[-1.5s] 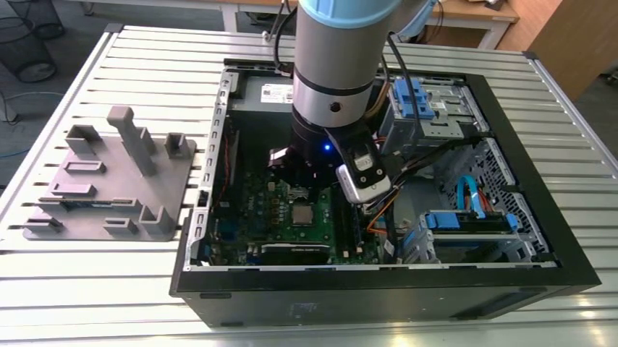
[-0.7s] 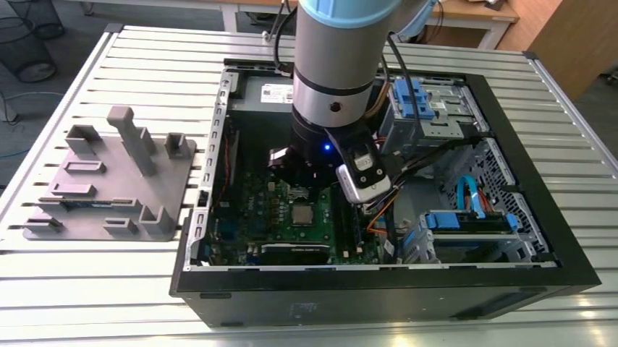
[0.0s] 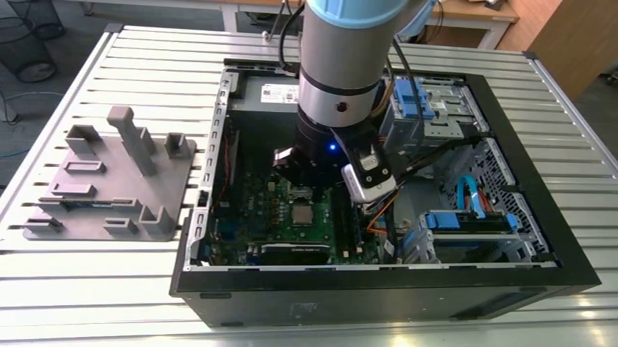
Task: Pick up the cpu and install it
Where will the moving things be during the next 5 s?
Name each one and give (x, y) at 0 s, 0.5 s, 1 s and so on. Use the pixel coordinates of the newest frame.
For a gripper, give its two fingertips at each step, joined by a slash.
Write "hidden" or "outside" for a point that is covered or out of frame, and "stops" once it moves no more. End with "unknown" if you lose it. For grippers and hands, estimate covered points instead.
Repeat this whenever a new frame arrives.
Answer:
gripper: (321, 202)/(320, 202) (327, 201)/(327, 201) (334, 200)/(333, 200) (339, 197)/(339, 197) stops

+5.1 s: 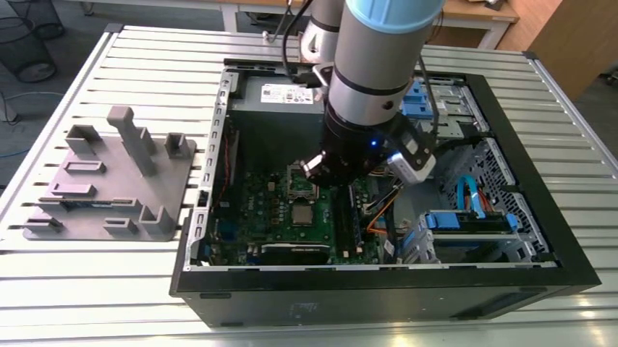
gripper: (341, 198)/(341, 198) (341, 198)/(341, 198) (341, 198)/(341, 198) (342, 196)/(341, 196) (341, 191)/(341, 192) (340, 186)/(340, 186) (339, 185)/(339, 185) (338, 182)/(338, 182) (338, 179)/(337, 179) stops

